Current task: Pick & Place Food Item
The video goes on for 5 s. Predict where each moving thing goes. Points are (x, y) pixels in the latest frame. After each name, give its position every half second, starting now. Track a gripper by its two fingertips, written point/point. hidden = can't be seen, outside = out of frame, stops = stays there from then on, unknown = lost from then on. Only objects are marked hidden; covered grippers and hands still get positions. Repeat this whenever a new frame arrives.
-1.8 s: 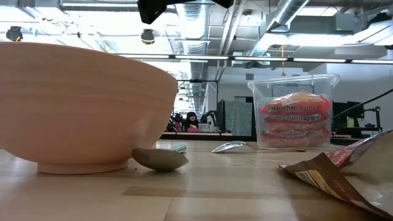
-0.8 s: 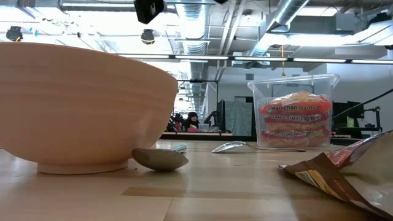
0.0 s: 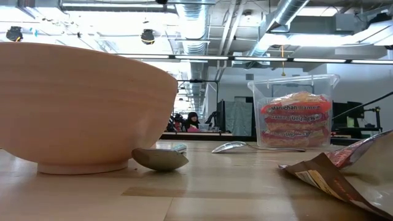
robot's right gripper: outside outside outside outside outside outside outside outside outside outside outside/(206, 1)

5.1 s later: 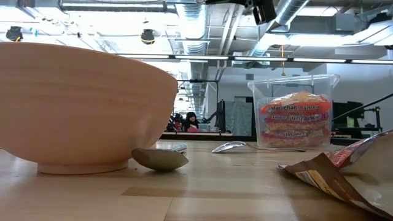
silver seasoning packet: (200, 1) (201, 2) (192, 6) (138, 40) hidden hidden hidden hidden hidden hidden hidden
robot's left gripper: outside outside outside (145, 26)/(151, 19) (118, 70)/(128, 65) (128, 91)/(140, 88) (128, 106)/(140, 103) (129, 111)/(141, 108) (131, 111)/(146, 107) (145, 83)/(157, 76) outside
robot's right gripper: outside/(206, 1) outside/(206, 2) outside/(206, 7) outside/(219, 8) outside/(226, 10) outside/(225, 9) outside/(224, 11) outside/(226, 11) outside/(226, 11) outside/(224, 8) outside/(240, 8)

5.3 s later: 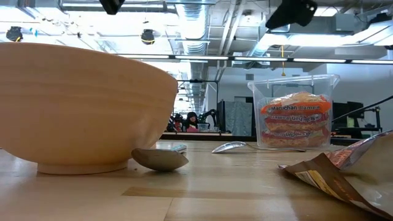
metal fork: (255, 147) (255, 147) (254, 147) (251, 148) (251, 149) (251, 149) (251, 149) (251, 149) (246, 126) (240, 102) (250, 42)
robot's right gripper: outside/(267, 27) (263, 82)/(248, 86) (261, 154)/(251, 147) (258, 149)/(247, 149) (256, 145)/(245, 147) (253, 148)/(242, 148) (247, 145)/(239, 147) (256, 167)/(246, 165) (252, 167)/(252, 167) (233, 117)/(232, 118) (219, 32)/(219, 34)

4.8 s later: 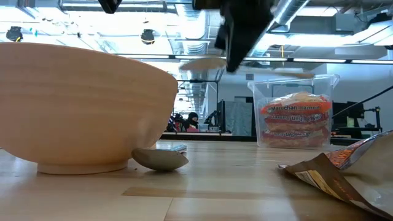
metal fork: (243, 68) (259, 2) hidden hidden hidden hidden (171, 22) (101, 28) hidden hidden hidden
robot's left gripper: outside outside outside outside outside outside (135, 3)/(135, 3) (76, 21)/(76, 20) (48, 53)/(48, 53) (39, 78)/(38, 78) (47, 76)/(45, 74)
robot's right gripper: (233, 72)/(232, 73) outside outside outside outside outside outside outside outside stops

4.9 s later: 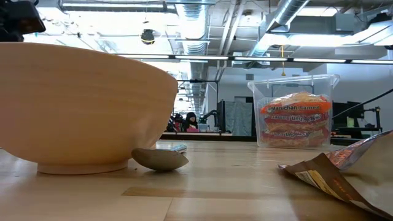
empty ramen wrapper: (356, 174) (356, 174) (356, 174) (356, 174) (356, 174) (356, 174) (356, 174) (356, 174) (340, 172) (315, 171) (278, 169)
robot's left gripper: (43, 77)/(41, 76) (49, 76)/(46, 72) (51, 45)/(46, 33) (67, 13)/outside (85, 15)/(83, 0) (90, 19)/(90, 6) (90, 19)/(90, 6) (91, 15)/(91, 1) stops
robot's right gripper: outside outside outside/(249, 2) (297, 53)/(312, 74) (357, 64)/outside (384, 120)/outside (382, 154)/outside (339, 174)/outside (313, 186)/(332, 192) (290, 171)/(291, 171) (280, 116)/(280, 116)

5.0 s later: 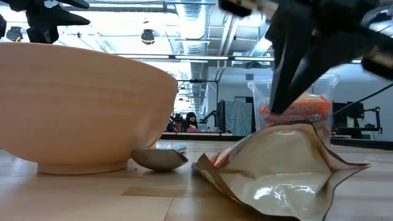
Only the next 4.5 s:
empty ramen wrapper: (278, 169) (278, 169) (270, 170) (262, 170) (260, 170) (323, 116) (295, 54) (259, 25) (245, 20) (242, 17)
robot's left gripper: (91, 15)/(90, 0) (91, 15)/(90, 0) (91, 15)/(90, 0) (91, 15)/(90, 0) (90, 15)/(89, 1) (90, 14)/outside outside outside (216, 9)/outside outside
robot's right gripper: (280, 116)/(280, 116) (266, 80)/(285, 90) (263, 80)/(315, 106) (248, 134)/(306, 164) (281, 173)/(289, 177) (365, 117)/(366, 118) (310, 31)/(311, 31) (274, 27)/(274, 27) (256, 20)/(256, 20) (253, 17)/(253, 17)

